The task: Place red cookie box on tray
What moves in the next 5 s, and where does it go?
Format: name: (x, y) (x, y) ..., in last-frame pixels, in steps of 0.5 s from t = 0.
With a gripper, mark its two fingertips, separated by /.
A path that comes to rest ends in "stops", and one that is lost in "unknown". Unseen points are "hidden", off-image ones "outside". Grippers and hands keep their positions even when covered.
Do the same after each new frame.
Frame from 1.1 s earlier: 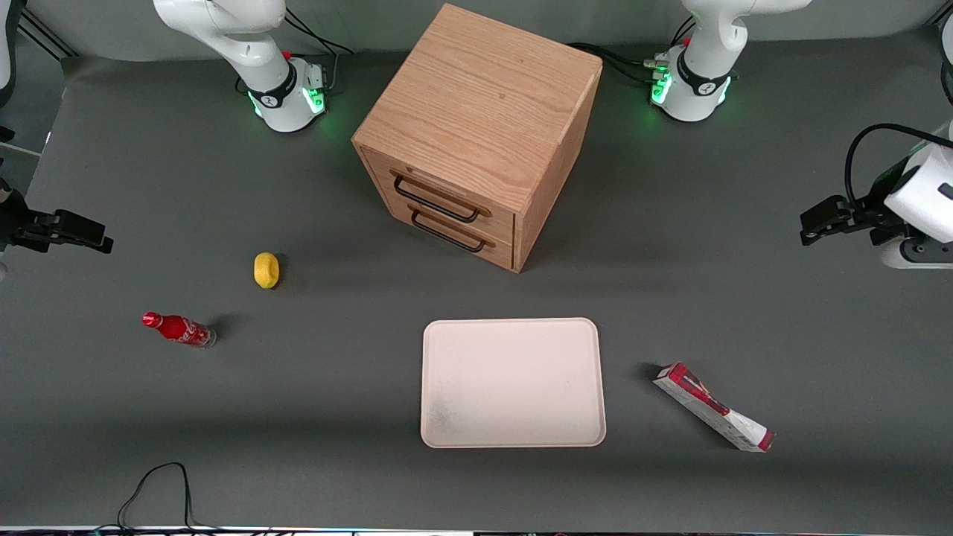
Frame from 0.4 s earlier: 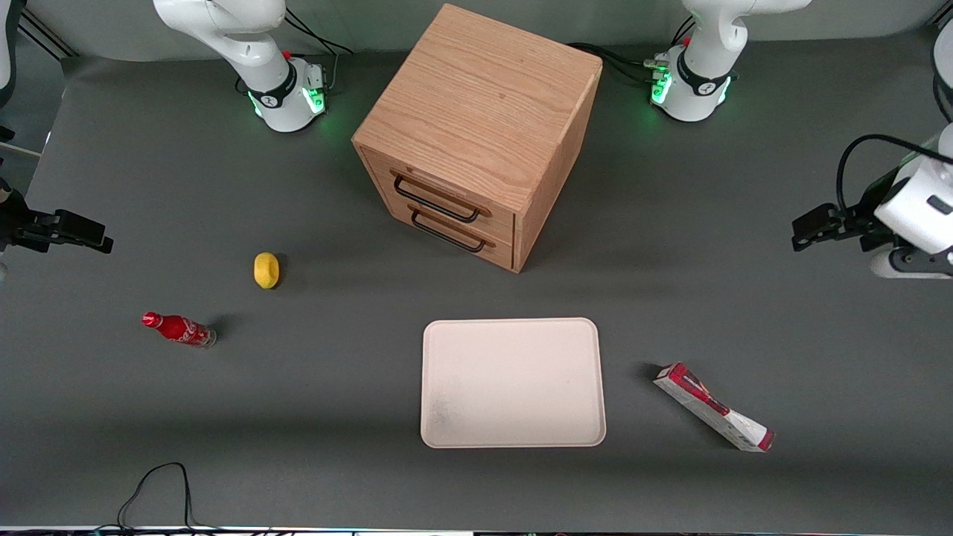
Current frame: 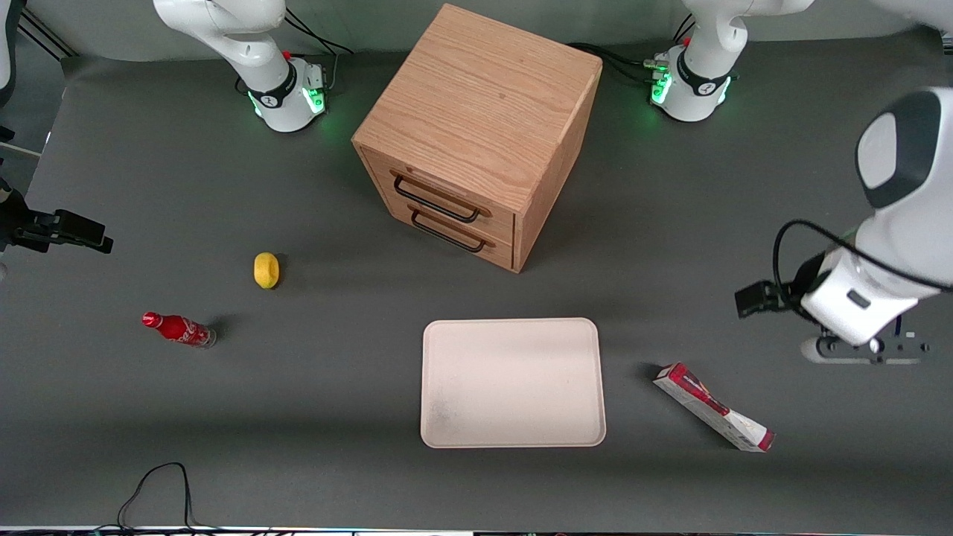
red cookie box: (713, 408) (713, 408) (713, 408) (713, 408) (713, 408) (715, 407) (717, 404) (743, 402) (780, 399) (815, 371) (778, 365)
gripper: (741, 312)/(801, 312) (747, 360)/(806, 358) (754, 391)/(791, 353) (745, 412)/(765, 365) (718, 418)/(735, 376) (702, 410)/(719, 372) (706, 397)/(710, 388) (713, 399)/(714, 397) (759, 396)/(760, 394) (805, 362)/(805, 360) (771, 351)/(773, 350)

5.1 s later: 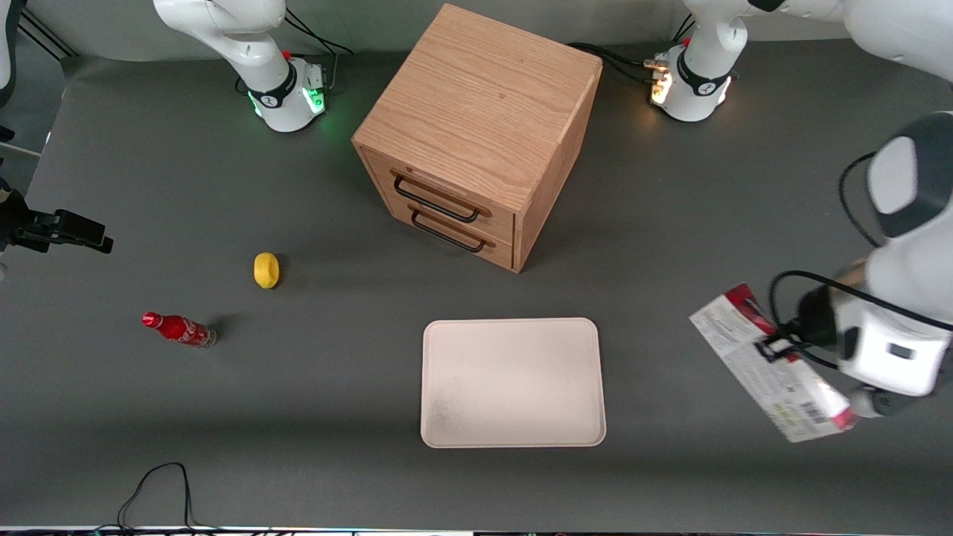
red cookie box: (771, 365) (649, 335) (619, 341) (591, 368) (585, 374) stops
gripper: (757, 349)/(759, 348) (643, 318)/(645, 318) (615, 321)/(617, 322) (586, 355)/(588, 355) (581, 366)/(582, 366) (572, 365)/(589, 366) (566, 361)/(612, 364) (600, 315)/(660, 317) (687, 264)/(755, 265) (777, 251)/(845, 251) (795, 241)/(859, 239)

